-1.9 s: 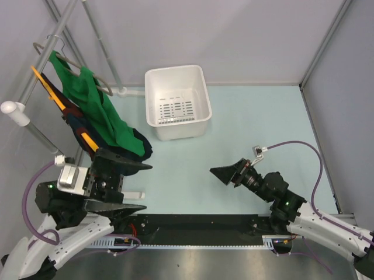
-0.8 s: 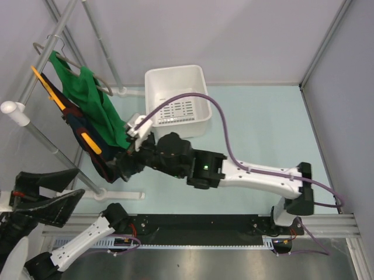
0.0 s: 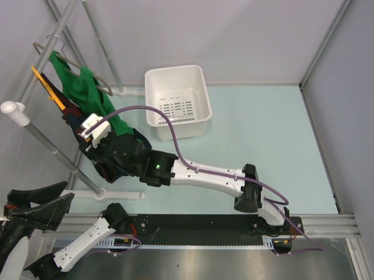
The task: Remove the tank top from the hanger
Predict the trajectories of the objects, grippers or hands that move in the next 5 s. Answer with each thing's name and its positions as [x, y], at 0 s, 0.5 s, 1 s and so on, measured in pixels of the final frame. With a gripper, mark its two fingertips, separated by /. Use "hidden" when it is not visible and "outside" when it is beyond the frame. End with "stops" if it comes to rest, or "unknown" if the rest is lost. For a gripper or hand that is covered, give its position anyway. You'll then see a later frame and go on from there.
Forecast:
navy tank top with red trim: [98, 137] [95, 138] [94, 137] [92, 133] [92, 137] [97, 140] [117, 151] [143, 162] [147, 164] [149, 160] [151, 157]
orange plastic hanger: [65, 111] [59, 112] [57, 110] [59, 103] [63, 105] [82, 115] [115, 129] [140, 139] [143, 144] [146, 135] [149, 126]
robot's left gripper: [66, 182]/[72, 192] [60, 188]/[64, 198] [64, 188]/[68, 198] [82, 186]/[88, 195] [89, 184]/[96, 193] [91, 181]/[98, 193] [102, 156]/[110, 173] [99, 114]/[113, 130] [138, 112]/[149, 120] [159, 113]/[159, 113] [154, 104]/[154, 104]
robot's right gripper: [81, 145]/[92, 133] [80, 134]/[83, 131] [77, 134]/[80, 131] [76, 126]/[80, 123] [86, 128]/[90, 125] [105, 138]/[109, 135] [145, 152]/[149, 148] [178, 158]/[180, 154] [178, 162]/[181, 158] [195, 156]/[197, 153] [200, 154]/[222, 145]

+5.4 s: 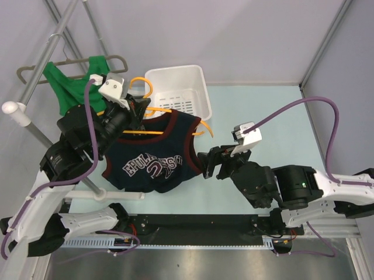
navy tank top with red trim: [152, 155] [150, 155] [147, 156] [160, 155] [165, 162] [162, 173] [164, 169] [159, 173] [159, 172] [165, 171] [185, 136]
orange plastic hanger: [151, 118] [149, 120] [144, 121] [141, 123] [162, 121] [178, 125] [143, 151] [143, 165] [137, 176] [135, 175] [138, 173]
robot's left gripper: [148, 98]/[148, 98] [144, 99]/[144, 99] [140, 101]/[140, 101] [139, 105]/[139, 105] [145, 101]/[145, 101] [159, 97]/[159, 97] [123, 116]/[123, 116] [126, 144]/[126, 144] [119, 153]/[119, 153] [117, 153]/[117, 153] [120, 151]/[120, 151]
robot's right gripper: [199, 153]/[221, 146] [165, 126]/[187, 124] [172, 120]/[174, 119] [210, 128]/[210, 128] [212, 146]/[212, 146] [186, 149]/[186, 149] [190, 139]/[190, 139] [160, 182]/[177, 172] [155, 189]/[171, 177] [175, 175]/[175, 175] [197, 133]/[197, 133]

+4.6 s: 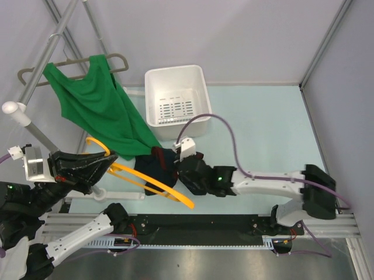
navy tank top with red trim: [167, 171] [193, 121] [183, 66] [183, 77] [179, 97] [176, 105] stops
orange plastic hanger: [134, 175] [139, 173] [147, 172] [149, 170] [154, 168] [158, 166] [160, 164] [158, 164] [158, 151] [128, 122] [81, 106]
robot's left gripper: [117, 153]/[117, 153] [123, 151]/[123, 151] [137, 152]/[137, 152] [139, 150]/[139, 150] [141, 148]/[141, 148] [149, 145]/[149, 145] [157, 144]/[157, 144] [157, 144]/[157, 144] [139, 140]/[151, 148] [125, 160]/[134, 174] [118, 177]/[125, 190]
robot's right gripper: [179, 164]/[180, 164] [202, 107]/[203, 107] [192, 35]/[192, 35] [188, 56]/[188, 56] [170, 88]/[185, 87] [198, 106]/[217, 101] [197, 178]/[204, 164] [195, 174]/[197, 171] [194, 167]/[195, 165] [174, 141]/[176, 139] [126, 119]/[127, 116]

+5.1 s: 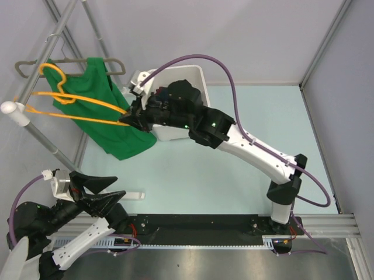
orange plastic hanger: [71, 104] [53, 118] [50, 124] [52, 123] [54, 126] [56, 125] [58, 125] [57, 130] [58, 131] [61, 131] [59, 134]
grey hanger with metal hook: [70, 66] [70, 66] [70, 66] [70, 66] [70, 66] [70, 66] [70, 66] [70, 66] [70, 66] [70, 66] [74, 56]
robot's left gripper: [118, 177]/[125, 190] [117, 179]/[125, 191] [116, 180]/[123, 192] [122, 175]/[129, 189] [130, 128]/[139, 144] [133, 62]/[151, 55] [118, 66]/[129, 53] [110, 67]/[119, 52] [108, 67]/[115, 51] [114, 62]/[120, 50] [114, 55]/[115, 53]
robot's right gripper: [120, 118]/[121, 116] [105, 129]/[106, 126] [102, 132]/[103, 129] [113, 144]/[121, 126] [173, 133]/[188, 113] [202, 148]/[218, 131] [207, 152]/[223, 136] [210, 157]/[225, 142] [212, 155]/[228, 140] [215, 154]/[231, 139] [217, 154]/[233, 140]

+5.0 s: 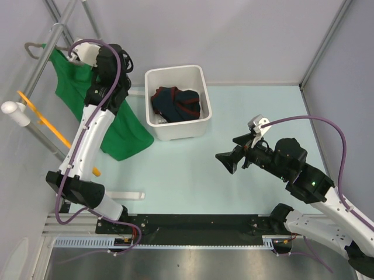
orange plastic hanger: [58, 134] [59, 133] [60, 132] [62, 130] [56, 136] [54, 127] [53, 119] [50, 126] [51, 126] [49, 124] [53, 123]
green tank top: [102, 108] [101, 96] [105, 96] [115, 108] [130, 118] [154, 130] [174, 146] [176, 145] [186, 134] [183, 143] [178, 143]
grey hanger with metal hook: [74, 56] [74, 50] [82, 54] [101, 70] [119, 86] [152, 110] [170, 122] [172, 125] [178, 124] [175, 110] [172, 96]
robot's left gripper: [114, 56]/[115, 53] [119, 51]/[121, 48] [120, 67]/[122, 65] [132, 84]/[134, 82] [142, 119]/[143, 118] [154, 153]/[155, 154] [157, 171]/[157, 172] [158, 173]/[159, 175] [160, 177]/[160, 178] [161, 160]/[162, 162] [164, 146]/[164, 148]
robot's right gripper: [217, 154]/[233, 139] [217, 154]/[233, 139] [214, 154]/[230, 140] [208, 153]/[223, 140] [198, 145]/[213, 132] [180, 126]/[195, 113] [177, 115]/[191, 103] [191, 101]/[191, 101] [212, 79]/[212, 79] [198, 115]/[198, 115] [196, 112]/[214, 103]

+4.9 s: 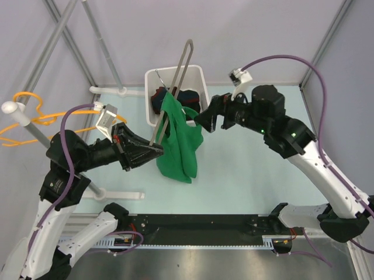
orange plastic hanger: [53, 123] [53, 124] [53, 126] [56, 126] [58, 127] [59, 130] [60, 133] stops
green tank top: [178, 141] [175, 149] [175, 152] [175, 152] [179, 155] [183, 162] [186, 172] stops
grey hanger with metal hook: [172, 95] [172, 99] [173, 103] [173, 101] [179, 97] [185, 95] [185, 97] [177, 132] [175, 144] stops
robot's left gripper: [164, 148]/[164, 150] [164, 148]/[165, 150] [165, 152]/[165, 154] [166, 152]/[167, 153] [158, 146]/[162, 162] [155, 139]/[162, 155] [156, 128]/[163, 141] [172, 109]/[180, 113] [172, 109]/[173, 109] [155, 104]/[156, 103] [145, 104]/[145, 102]
robot's right gripper: [195, 118]/[213, 110] [185, 83]/[199, 82] [175, 78]/[183, 79] [171, 89]/[172, 89] [184, 93]/[184, 92] [183, 90]/[183, 90] [184, 93]/[184, 92] [174, 134]/[174, 134] [177, 145]/[179, 136] [209, 157]/[219, 145] [217, 168]/[226, 149]

